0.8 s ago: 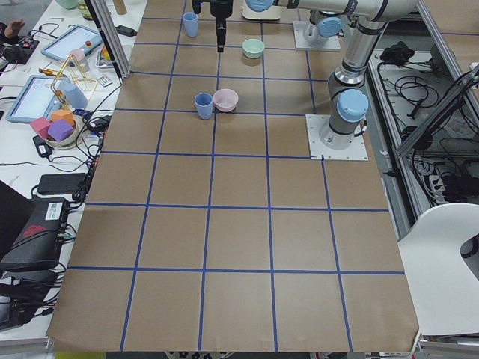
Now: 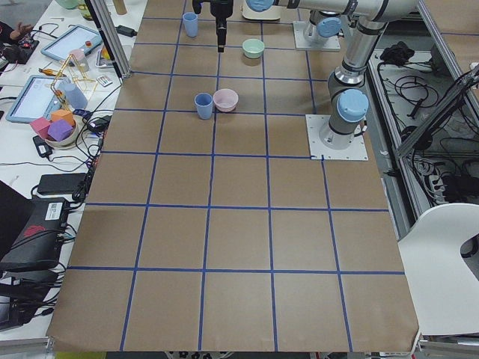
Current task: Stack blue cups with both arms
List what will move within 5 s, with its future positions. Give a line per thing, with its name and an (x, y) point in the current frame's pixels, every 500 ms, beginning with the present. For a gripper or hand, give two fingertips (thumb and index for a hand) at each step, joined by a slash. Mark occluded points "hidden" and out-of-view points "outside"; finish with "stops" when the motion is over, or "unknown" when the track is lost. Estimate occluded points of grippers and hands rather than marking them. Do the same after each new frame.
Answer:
blue cup: (204, 105) (204, 105) (204, 105) (204, 105) (204, 105) (204, 105) (195, 102) (200, 92) (213, 77) (225, 64) (226, 66)
right gripper: (221, 52)/(222, 49) (213, 63)/(214, 59) (206, 74)/(206, 70) (198, 85)/(198, 80) (199, 95)/(199, 90) (201, 105)/(201, 99) (193, 98)/(194, 94) (198, 86)/(199, 83) (212, 72)/(212, 69) (224, 58)/(225, 56) (224, 58)/(225, 55)
left gripper: outside outside outside outside outside (186, 10)/(186, 7) (191, 17)/(191, 13) (193, 19)/(193, 16) (193, 19)/(193, 16) (193, 18)/(193, 16) (197, 11)/(197, 8)
human hand: (21, 23)/(33, 26) (19, 31)/(29, 32) (17, 38)/(24, 37) (14, 46)/(20, 43) stops

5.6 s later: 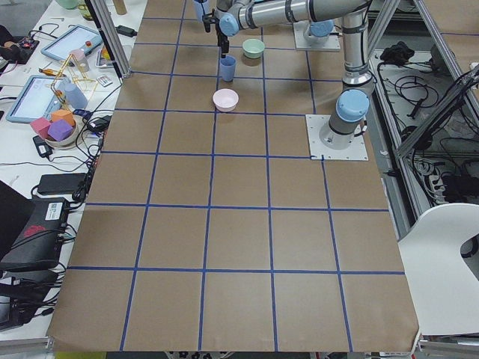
blue cup: (201, 8) hidden hidden (227, 37) (226, 40) (226, 44) (225, 48) (226, 52) (227, 56) (227, 59) (228, 60)
left gripper: (201, 2)/(201, 0) outside outside (226, 31)/(226, 28) (226, 34)/(226, 31) (226, 38)/(226, 36) (225, 42)/(225, 40) outside outside outside outside

